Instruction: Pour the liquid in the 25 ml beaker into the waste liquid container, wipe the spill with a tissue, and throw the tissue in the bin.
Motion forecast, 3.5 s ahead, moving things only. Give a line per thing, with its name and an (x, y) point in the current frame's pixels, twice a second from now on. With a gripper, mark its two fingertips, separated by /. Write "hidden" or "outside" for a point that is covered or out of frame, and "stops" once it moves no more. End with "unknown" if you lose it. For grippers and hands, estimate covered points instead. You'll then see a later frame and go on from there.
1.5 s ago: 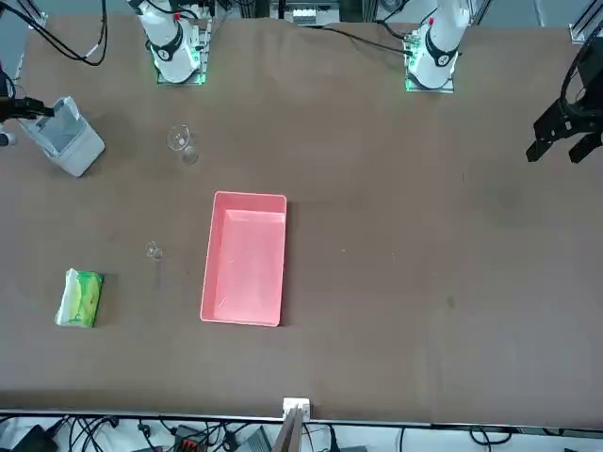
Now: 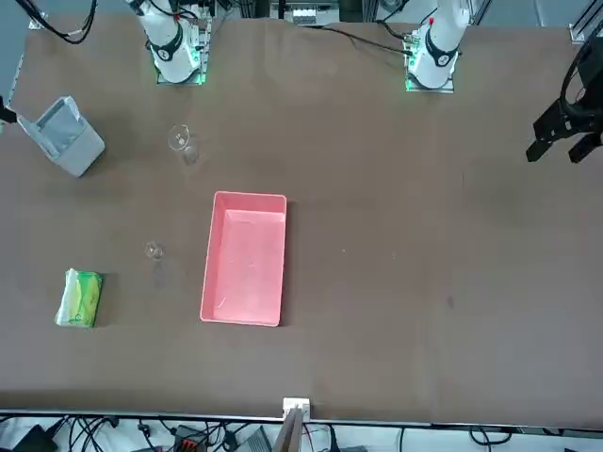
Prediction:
left gripper: (17, 119)/(0, 122) (23, 132)/(0, 129) (30, 143)/(1, 136) (39, 148)/(6, 141) (48, 153)/(10, 147) (55, 156)/(15, 151) (62, 166)/(22, 161) (63, 168)/(23, 163)

